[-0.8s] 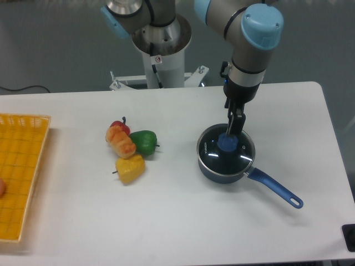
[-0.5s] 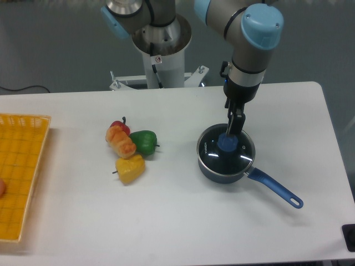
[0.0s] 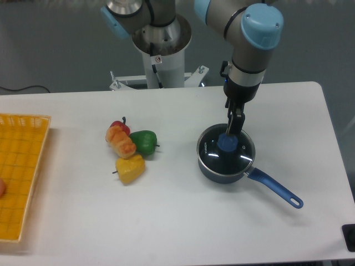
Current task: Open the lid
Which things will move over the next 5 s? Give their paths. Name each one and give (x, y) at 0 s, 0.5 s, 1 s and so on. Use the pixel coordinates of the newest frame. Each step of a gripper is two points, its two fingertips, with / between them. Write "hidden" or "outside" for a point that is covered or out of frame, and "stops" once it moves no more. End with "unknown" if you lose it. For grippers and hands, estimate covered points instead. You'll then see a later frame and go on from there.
gripper: (229, 134)/(228, 108) (232, 133)/(230, 107) (236, 136)/(236, 111) (236, 144)/(238, 116) (235, 155)/(238, 127) (226, 157)/(228, 130) (227, 156)/(230, 129) (225, 156)/(228, 129) stops

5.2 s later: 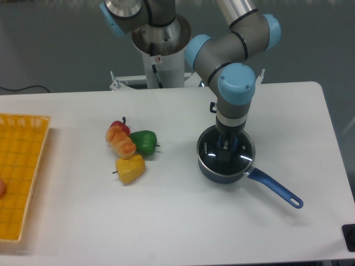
glass lid with blue knob: (226, 149) (226, 149) (226, 149) (225, 150) (225, 150) (225, 148) (225, 146) (219, 151) (210, 159) (198, 165) (188, 168)
gripper: (224, 156)/(230, 129) (225, 155)/(230, 131) (226, 154)/(230, 132) (226, 154)/(230, 134) (227, 152)/(230, 136) (226, 149)/(229, 134) (226, 148)/(229, 132) (221, 153)/(222, 137) (214, 159)/(213, 143) (201, 167)/(199, 151) (190, 169)/(187, 152)

